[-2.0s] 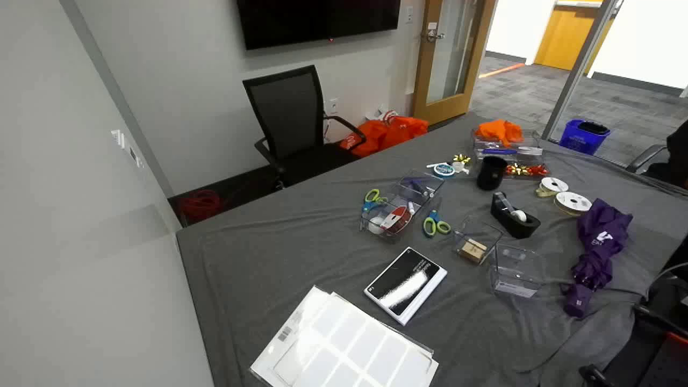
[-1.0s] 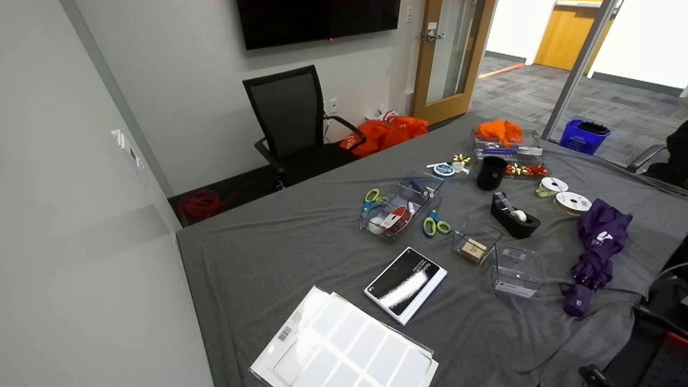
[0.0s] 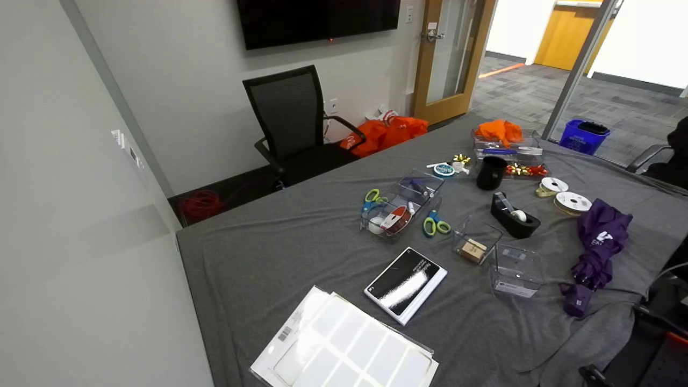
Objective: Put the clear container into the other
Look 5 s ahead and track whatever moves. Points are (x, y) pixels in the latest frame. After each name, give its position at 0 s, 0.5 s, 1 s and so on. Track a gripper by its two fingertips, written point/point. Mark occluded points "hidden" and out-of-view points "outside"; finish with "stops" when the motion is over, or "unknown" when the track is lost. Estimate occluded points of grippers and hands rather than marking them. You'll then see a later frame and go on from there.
gripper: outside outside (644, 140)/(610, 126) (620, 172)/(578, 166) (616, 174)/(574, 169) (582, 194)/(539, 185) (541, 227)/(502, 216) (513, 234)/(479, 222) (512, 238)/(478, 227) (513, 238)/(480, 229) (508, 244)/(486, 239)

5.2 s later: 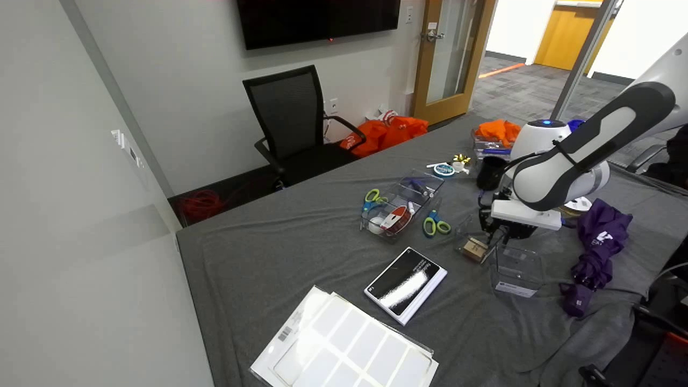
clear container with brown label: (477, 240) (476, 239) (490, 234) (505, 228) (517, 231) (527, 241) (537, 251) (535, 252) (530, 250) (525, 255) (519, 262)
gripper: (503, 244)/(489, 241) (494, 240)/(491, 239) (488, 231)/(486, 230) (509, 224)/(508, 224) (540, 234)/(539, 234) (553, 247)/(551, 247) (553, 250)/(551, 250) (549, 249)/(547, 249) (543, 247)/(541, 246) (539, 248)/(537, 248) (547, 250)/(529, 247)

